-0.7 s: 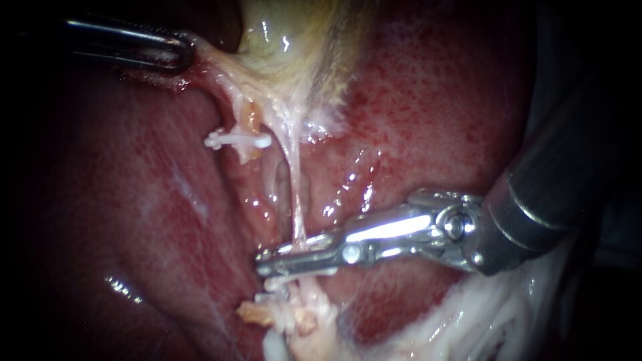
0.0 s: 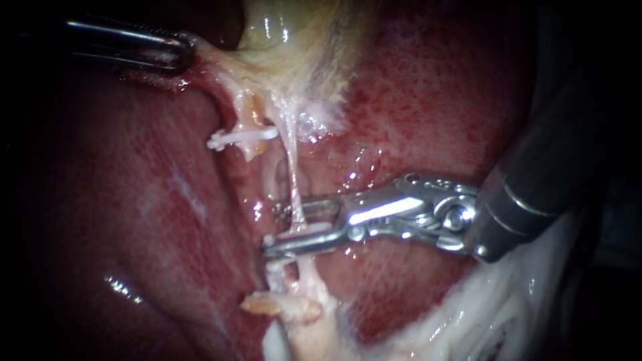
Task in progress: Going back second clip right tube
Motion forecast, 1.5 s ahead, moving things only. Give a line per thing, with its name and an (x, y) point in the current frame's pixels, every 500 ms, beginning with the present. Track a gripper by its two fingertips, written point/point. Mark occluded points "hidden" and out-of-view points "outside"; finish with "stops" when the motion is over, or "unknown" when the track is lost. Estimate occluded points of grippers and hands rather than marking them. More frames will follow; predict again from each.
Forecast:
right gripper: (275, 212)/(264, 250) (281, 231)/(275, 284) (287, 212)/(282, 262) (374, 160)/(371, 227)

